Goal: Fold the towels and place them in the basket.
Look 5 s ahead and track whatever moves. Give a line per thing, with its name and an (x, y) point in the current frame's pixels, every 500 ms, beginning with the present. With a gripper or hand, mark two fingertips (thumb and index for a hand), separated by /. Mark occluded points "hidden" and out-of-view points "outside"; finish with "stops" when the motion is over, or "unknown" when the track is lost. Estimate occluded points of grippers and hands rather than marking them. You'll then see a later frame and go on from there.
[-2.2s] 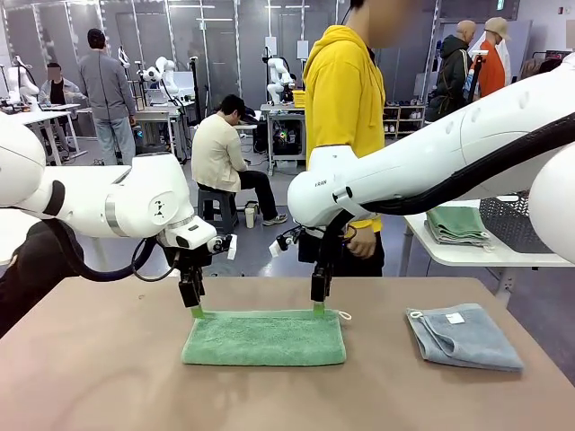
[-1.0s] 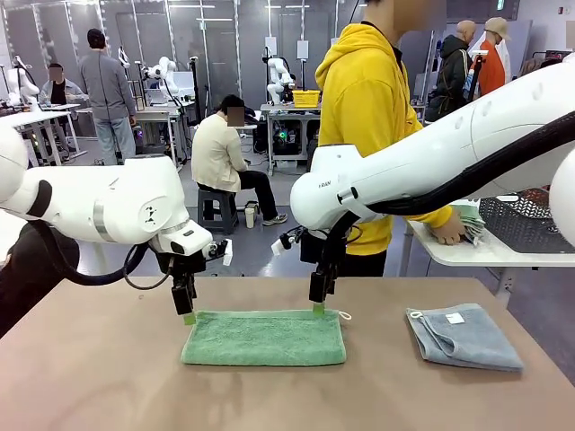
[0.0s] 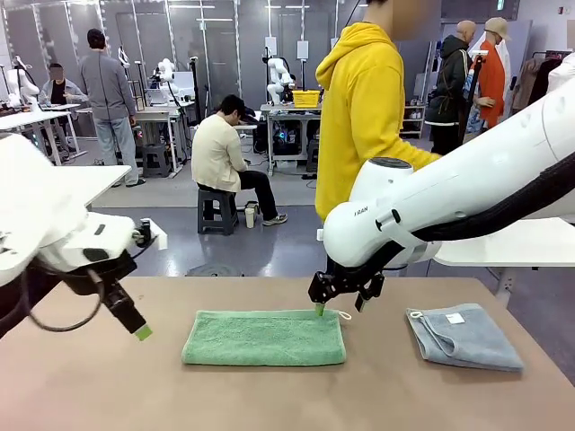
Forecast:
green towel with loop: (264, 339) (264, 339) (264, 339) (264, 339) (264, 339) (264, 339) (264, 339) (268, 339) (271, 339) (298, 336) (348, 332)
hand on the right: outside outside outside (439, 168)/(447, 164) (418, 171)/(426, 164) (418, 171)/(426, 164) (386, 184)/(390, 178) outside outside outside outside
robot's left gripper: (148, 333)/(130, 307) (135, 324)/(119, 298) (137, 329)/(121, 303) stops
robot's right gripper: (357, 309)/(319, 312) (360, 313)/(322, 313) (357, 316)/(319, 314) (359, 322)/(321, 315) (355, 333)/(318, 325) (353, 337)/(315, 330) (333, 336)/(330, 336) (335, 334)/(327, 333) (332, 333)/(330, 333) (361, 323)/(359, 323) (400, 296)/(398, 296)

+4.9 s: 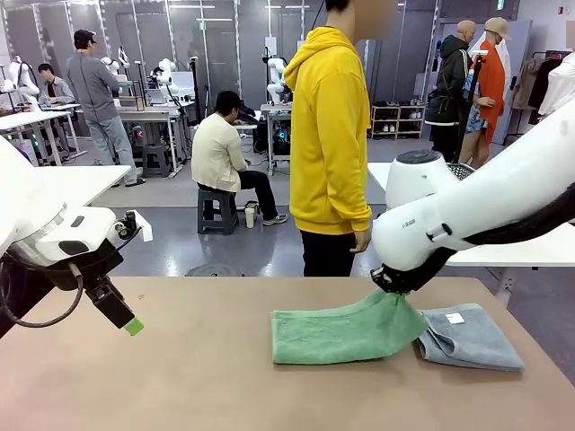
green towel with loop: (349, 332) (341, 334) (320, 337) (311, 337) (309, 337) stops
hand on the left: (369, 243)/(361, 252) (367, 232)/(361, 238) outside (374, 233)/(367, 239) outside outside outside outside outside outside outside
robot's right gripper: (400, 300)/(398, 300) (371, 293)/(369, 293) (322, 295)/(320, 295) (299, 306)/(298, 305) (296, 312)/(283, 309) (303, 307)/(272, 301) (303, 308)/(275, 301) (302, 308)/(275, 302) (302, 308)/(275, 302) (304, 309)/(276, 303) (334, 328)/(305, 316)

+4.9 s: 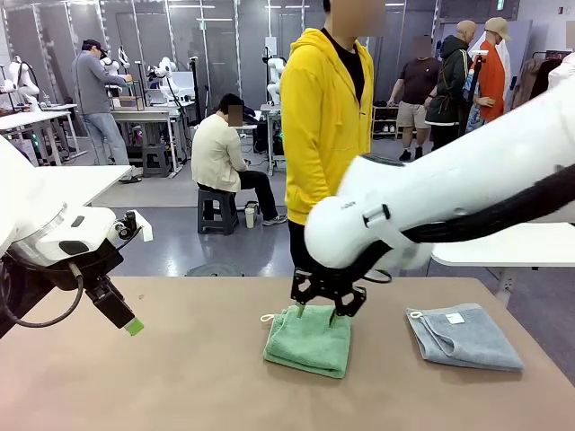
green towel with loop: (308, 340) (308, 340) (308, 340) (308, 340) (308, 340) (307, 340) (302, 338) (297, 336) (296, 335) (296, 335) (317, 326)
hand on the left: outside (297, 252)/(293, 258) (285, 251)/(282, 257) (293, 245)/(291, 251) (301, 238)/(298, 244) (305, 236)/(301, 243) (302, 242)/(299, 249) (290, 249)/(287, 257) (281, 258)/(278, 264) (275, 266)/(273, 272) (278, 267)/(275, 274)
hand on the right: outside (358, 218)/(361, 225) (364, 226)/(367, 233) (372, 233)/(375, 239) (377, 238)/(380, 243) (378, 239)/(382, 244) outside (369, 242)/(373, 248) (364, 246)/(367, 252) (356, 249)/(360, 255) (358, 249)/(362, 255)
robot's right gripper: (327, 324)/(298, 314) (352, 333)/(327, 313) (361, 343)/(340, 322) (366, 356)/(339, 329) (355, 354)/(329, 325) (345, 350)/(320, 322) (328, 339)/(321, 330) (325, 337)/(320, 331) (322, 334)/(321, 332) (322, 334)/(321, 333) (332, 318)/(330, 317)

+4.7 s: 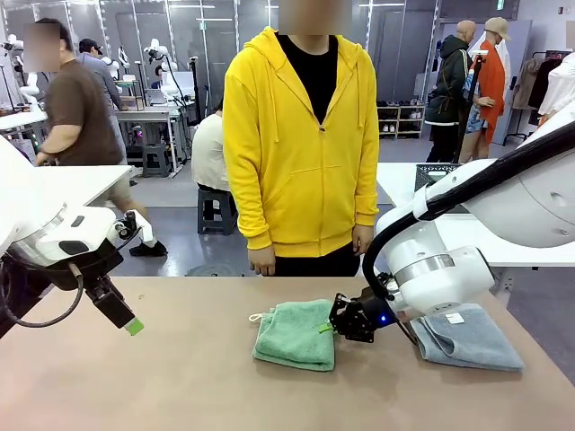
green towel with loop: (296, 335) (332, 320) (369, 306) (406, 298) (434, 299) (450, 307) (456, 316) (460, 322) stops
hand on the left: (274, 268)/(271, 276) (281, 265)/(278, 273) (289, 261)/(286, 268) (303, 254)/(300, 262) (309, 251)/(306, 258) (308, 250)/(305, 257) (307, 250)/(304, 257) (311, 250)/(308, 256) (317, 257)/(314, 264) (330, 263)/(327, 271) (376, 261)/(376, 274)
hand on the right: (354, 249)/(358, 255) (361, 249)/(365, 255) (369, 247)/(373, 252) (379, 244)/(381, 249) (382, 244)/(384, 249) (381, 243)/(383, 249) (380, 243)/(381, 249) (381, 242)/(383, 248) (383, 243)/(385, 248) (383, 245)/(385, 251) (375, 243)/(378, 250)
robot's right gripper: (323, 333)/(321, 331) (343, 308)/(341, 307) (378, 285)/(376, 284) (411, 273)/(409, 273) (446, 275)/(444, 275) (459, 281)/(457, 280) (472, 291)/(468, 291) (492, 310)/(467, 307) (504, 305)/(474, 303) (508, 298)/(470, 296) (509, 299)/(471, 297)

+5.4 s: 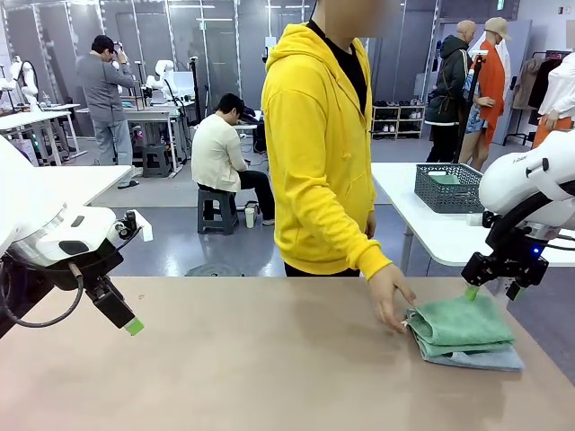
green towel with loop: (461, 324) (461, 324) (457, 319) (453, 265) (448, 179) (448, 139) (452, 163) (451, 173) stops
folded gray towel: (464, 338) (464, 338) (457, 335) (452, 280) (448, 190) (448, 147) (451, 170) (451, 180) stops
hand on the left: (415, 303)/(404, 331) (439, 313)/(416, 346) (430, 304)/(415, 330) (432, 255)/(426, 276) (442, 179)/(447, 196) (453, 143)/(461, 157) (461, 159)/(461, 172) (438, 181)/(431, 193) (392, 219)/(385, 228) (378, 242)/(371, 249) (372, 253)/(364, 261)
hand on the right: (367, 233)/(369, 239) (366, 226)/(368, 232) (366, 226)/(369, 232) (381, 195)/(386, 199) (405, 145)/(414, 145) (426, 124)/(436, 123) (437, 137)/(444, 140) outside (440, 162)/(449, 160) (439, 163)/(447, 162) outside
robot's left gripper: (138, 329)/(122, 302) (138, 329)/(122, 302) (138, 329)/(122, 302) (130, 303)/(115, 279) (57, 234)/(44, 218) outside outside outside stops
robot's right gripper: (509, 299)/(471, 297) (509, 299)/(471, 297) (509, 299)/(471, 297) (511, 276)/(475, 279) (523, 239)/(503, 259) (549, 244)/(548, 273) (561, 232)/(556, 256) (566, 227)/(559, 248) stops

